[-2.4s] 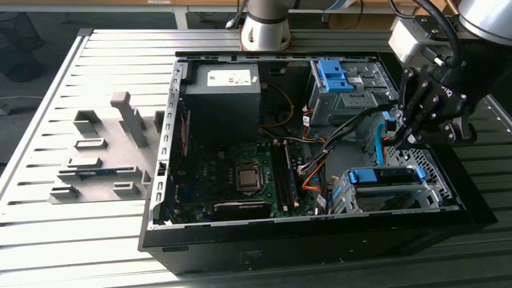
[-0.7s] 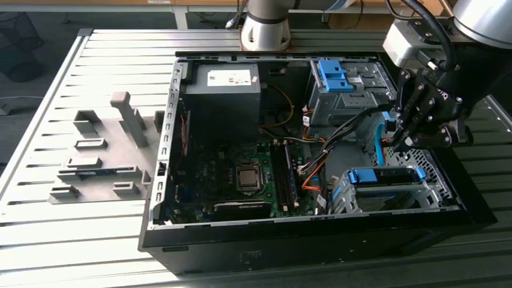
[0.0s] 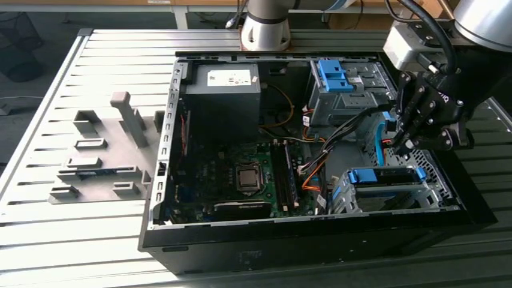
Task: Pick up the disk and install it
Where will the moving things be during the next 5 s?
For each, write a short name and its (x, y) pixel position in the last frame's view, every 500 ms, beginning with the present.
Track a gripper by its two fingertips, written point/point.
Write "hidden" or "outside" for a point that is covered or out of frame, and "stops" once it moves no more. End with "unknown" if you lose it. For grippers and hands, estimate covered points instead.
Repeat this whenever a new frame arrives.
black robot gripper: (391, 148)/(394, 153) (390, 152)/(393, 157) (389, 155)/(393, 160) (389, 157)/(393, 162) (389, 159)/(393, 164) (389, 161)/(394, 166) stops

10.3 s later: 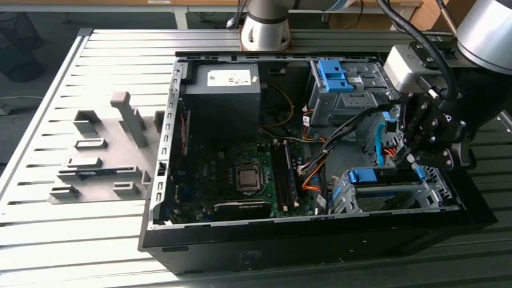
black robot gripper: (394, 162)/(398, 166) (395, 160)/(399, 165) (395, 158)/(399, 162) (391, 156)/(395, 161) (386, 155)/(390, 160) (386, 152)/(390, 157) (389, 147)/(393, 152) (392, 142)/(396, 147) (394, 139)/(398, 144) stops

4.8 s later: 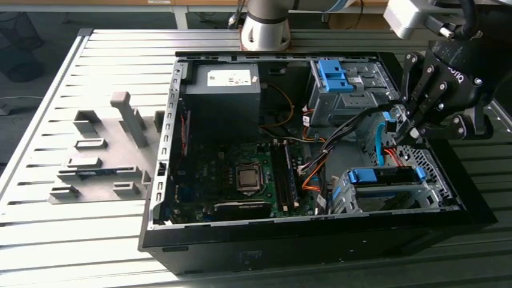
black robot gripper: (394, 139)/(398, 144) (396, 137)/(400, 142) (398, 134)/(402, 139) (399, 133)/(403, 138) (399, 131)/(403, 136) (396, 125)/(400, 130) (394, 122)/(398, 127) (392, 122)/(396, 127) (390, 122)/(394, 127) stops

